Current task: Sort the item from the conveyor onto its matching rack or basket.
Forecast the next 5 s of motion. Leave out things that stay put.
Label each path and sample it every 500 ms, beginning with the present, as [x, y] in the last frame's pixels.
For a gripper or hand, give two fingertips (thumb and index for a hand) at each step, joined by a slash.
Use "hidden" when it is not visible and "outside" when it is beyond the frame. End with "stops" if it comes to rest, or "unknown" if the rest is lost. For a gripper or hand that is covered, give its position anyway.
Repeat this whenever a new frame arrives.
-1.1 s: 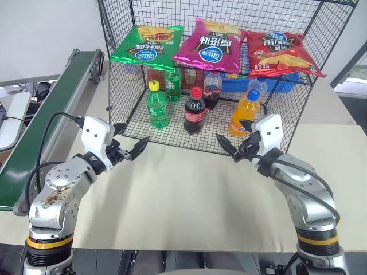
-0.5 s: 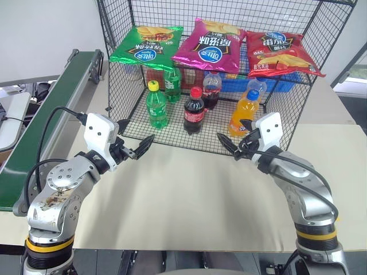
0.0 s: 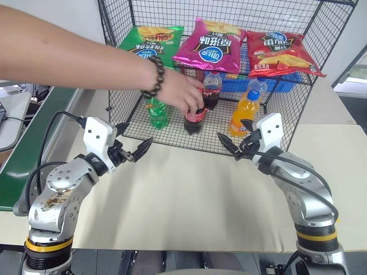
cola bottle with red cap: [194, 111] [108, 41] [65, 49] [56, 61] [44, 77] [28, 103] [14, 130] [7, 157] [27, 149] [104, 114] [196, 107]
left gripper: [130, 123]/[153, 137] [127, 126]/[150, 141] [120, 125]/[144, 140] [53, 120]/[88, 122] [0, 133]/[26, 132] [0, 140]/[16, 139] [0, 141]/[13, 143] [0, 147]/[9, 150] [25, 138]/[36, 142] [105, 111]/[126, 115] [193, 107]/[210, 113]
right gripper: [241, 120]/[217, 132] [240, 119]/[217, 132] [236, 117]/[213, 131] [208, 104]/[192, 124] [168, 78]/[159, 109] [159, 79]/[151, 112] [156, 78]/[147, 112] [155, 77]/[146, 111] [165, 83]/[156, 118] [196, 97]/[182, 127] [231, 111]/[205, 128]
human hand: [203, 87]/[202, 107] [88, 2]/[79, 8] [57, 29]/[53, 35] [13, 15]/[33, 14] outside outside outside outside outside outside outside

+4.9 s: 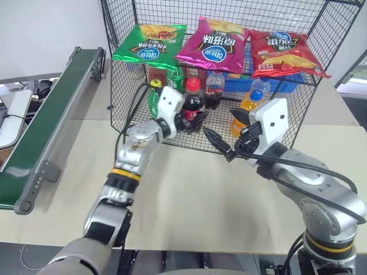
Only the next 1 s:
cola bottle with red cap: [194, 106] [206, 113] [196, 116]
left gripper: [190, 107]/[208, 112] [201, 111]/[218, 116] [187, 111]/[210, 117]
right gripper: [229, 110]/[203, 128] [240, 113]/[212, 127] [237, 112]/[210, 124]

